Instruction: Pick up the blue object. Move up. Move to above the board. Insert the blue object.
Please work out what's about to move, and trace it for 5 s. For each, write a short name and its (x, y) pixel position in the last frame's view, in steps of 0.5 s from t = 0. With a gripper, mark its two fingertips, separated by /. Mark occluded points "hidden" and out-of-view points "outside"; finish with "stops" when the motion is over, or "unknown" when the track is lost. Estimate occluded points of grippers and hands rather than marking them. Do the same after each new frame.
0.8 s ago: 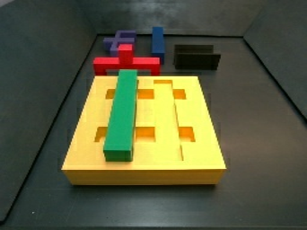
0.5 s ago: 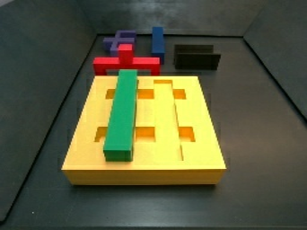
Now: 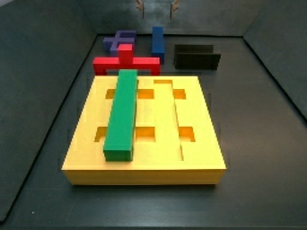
robot gripper: (143, 18)/(172, 19) (147, 33)/(174, 34) (146, 39)/(173, 40) (149, 42)/(171, 44) (153, 43)/(167, 43) (152, 44)/(166, 44) (154, 40)/(169, 40) outside outside outside outside

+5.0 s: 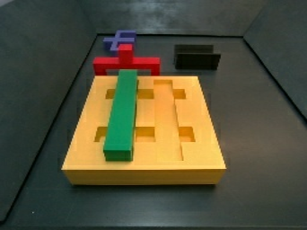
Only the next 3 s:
blue rectangular bar: hidden hidden hidden hidden (189, 81) (175, 101) (171, 111)
robot gripper: outside outside outside outside (172, 79)/(201, 77) (159, 98)/(187, 96) (156, 106)/(183, 104)

